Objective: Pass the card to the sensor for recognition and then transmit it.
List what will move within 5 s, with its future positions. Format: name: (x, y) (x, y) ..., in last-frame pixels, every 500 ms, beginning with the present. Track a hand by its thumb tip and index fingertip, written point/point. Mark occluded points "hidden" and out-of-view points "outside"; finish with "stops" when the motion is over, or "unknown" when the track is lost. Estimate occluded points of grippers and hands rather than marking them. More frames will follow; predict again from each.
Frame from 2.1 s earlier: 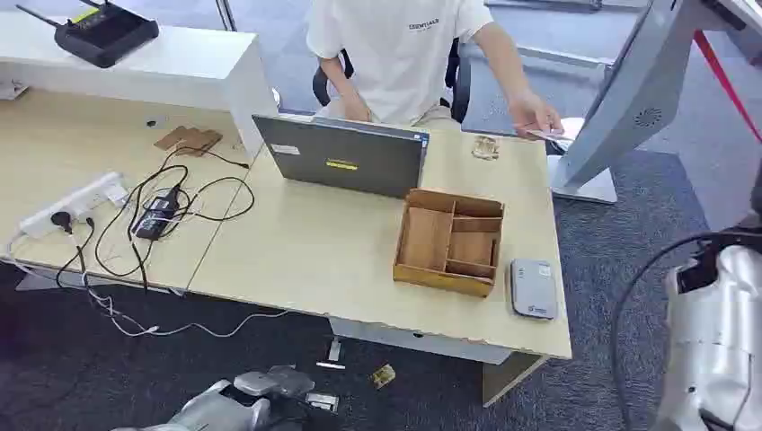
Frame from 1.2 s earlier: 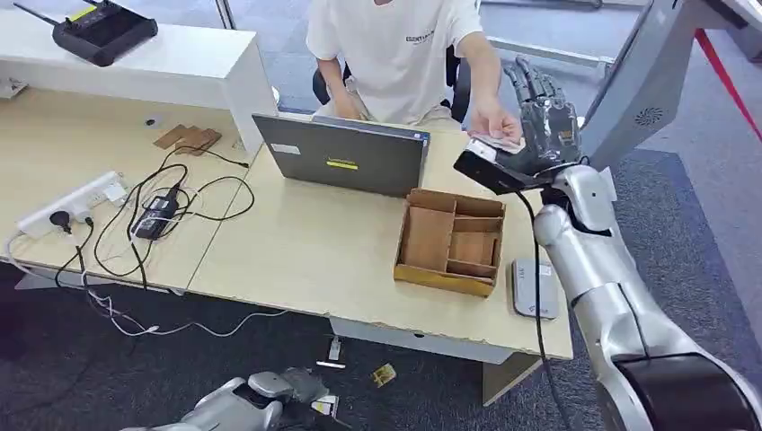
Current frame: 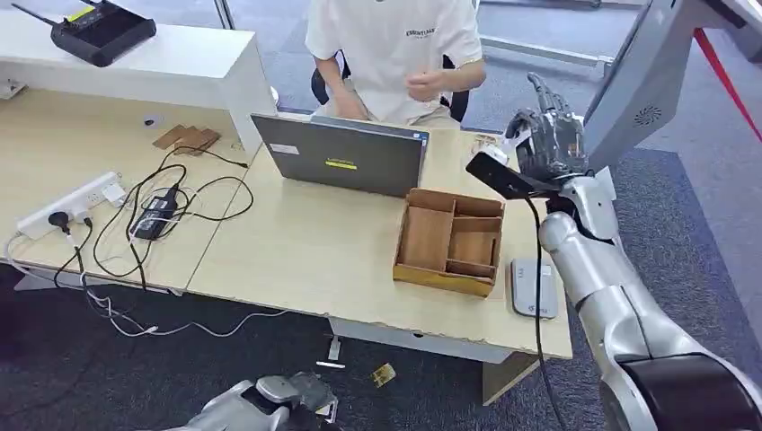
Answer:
white ID card: (514, 139) (527, 143) (561, 184) (595, 225) (603, 248) (581, 270) (580, 264) (598, 236) (617, 207) (553, 157) (497, 140)
left robot hand: (312, 375)/(336, 399) (313, 375)/(336, 399) (307, 374)/(329, 396) (301, 373)/(323, 394) (298, 373)/(320, 393) (301, 373)/(323, 394) (305, 374)/(326, 395) (308, 375)/(329, 398) (311, 376)/(331, 400) (324, 378)/(344, 405) (331, 380)/(351, 409)
right robot hand: (508, 137)/(514, 124) (523, 139)/(529, 123) (556, 182)/(563, 167) (589, 225)/(597, 212) (597, 247)/(605, 235) (574, 268)/(582, 256) (572, 263)/(579, 251) (588, 234)/(595, 222) (605, 206)/(611, 194) (543, 155)/(549, 144) (506, 153)/(517, 133)
human hand on the right: (410, 81)/(411, 92) (387, 113)/(382, 120) (388, 113)/(383, 121) (389, 113)/(384, 121) (389, 113)/(385, 121) (389, 113)/(385, 121) (420, 124)/(413, 132) (471, 142)/(460, 151) (522, 161)/(507, 169) (504, 141)/(518, 144) (482, 127)/(483, 136)

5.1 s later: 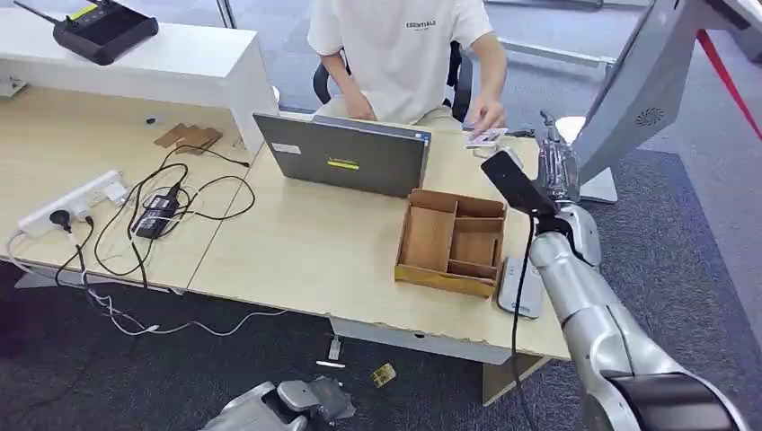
white ID card: (486, 138) (456, 138) (444, 143) stops
left robot hand: (332, 380)/(352, 410) (331, 379)/(351, 409) (324, 375)/(345, 402) stops
right robot hand: (500, 155)/(512, 132) (487, 176)/(525, 134) (494, 219)/(524, 180) (464, 283)/(469, 208) (454, 290)/(458, 220) (448, 308)/(456, 248) (448, 307)/(457, 249) (456, 295)/(467, 236) (463, 290)/(474, 231) (468, 290)/(479, 232) (475, 275)/(478, 258)
human hand on the left: (375, 117)/(370, 125) (377, 117)/(372, 125) (377, 117)/(373, 125) (379, 117)/(374, 125) (379, 117)/(374, 125) (380, 116)/(375, 124) (380, 116)/(375, 124) (381, 115)/(377, 123) (384, 111)/(381, 120) stops
human hand on the right: (477, 125)/(474, 136) (448, 125)/(446, 139) (438, 125)/(450, 143) (430, 125)/(438, 139) (432, 124)/(444, 141) (432, 124)/(441, 138) (432, 124)/(441, 137) (432, 124)/(441, 137) (417, 119)/(421, 131) (392, 112)/(389, 120) (390, 110)/(388, 119)

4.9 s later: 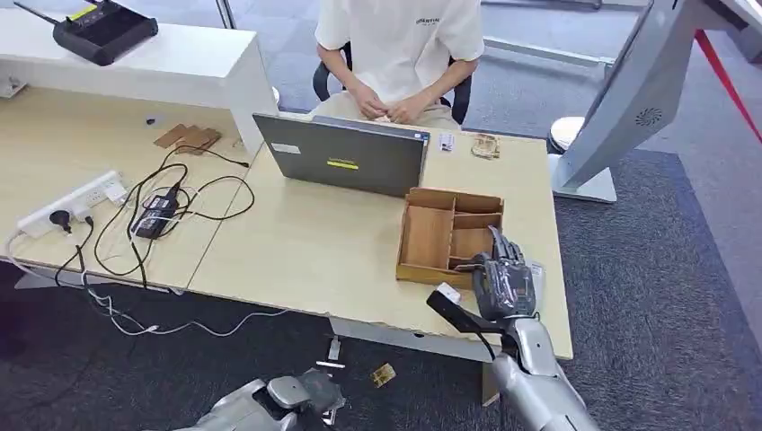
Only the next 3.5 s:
tan card: (470, 267) (473, 269) (473, 269) (498, 231) (510, 176) (502, 112) (497, 118) (499, 123)
left robot hand: (323, 370)/(344, 399) (324, 371)/(346, 399) (325, 371)/(346, 400) (328, 374)/(349, 403) (337, 379)/(356, 410) (351, 387)/(369, 420) (356, 391)/(374, 425) (357, 392)/(375, 426)
right robot hand: (474, 275)/(477, 258) (476, 274)/(480, 257) (476, 274)/(480, 257) (503, 230)/(505, 213) (516, 178)/(516, 161) (509, 114)/(507, 97) (505, 120)/(504, 105) (506, 126)/(504, 112)
human hand on the right: (391, 110)/(388, 119) (389, 110)/(387, 118) (389, 111)/(387, 119) (418, 108)/(415, 118) (454, 101)/(455, 115) (454, 103)/(464, 118) (476, 108)/(488, 124) (480, 113)/(492, 129)

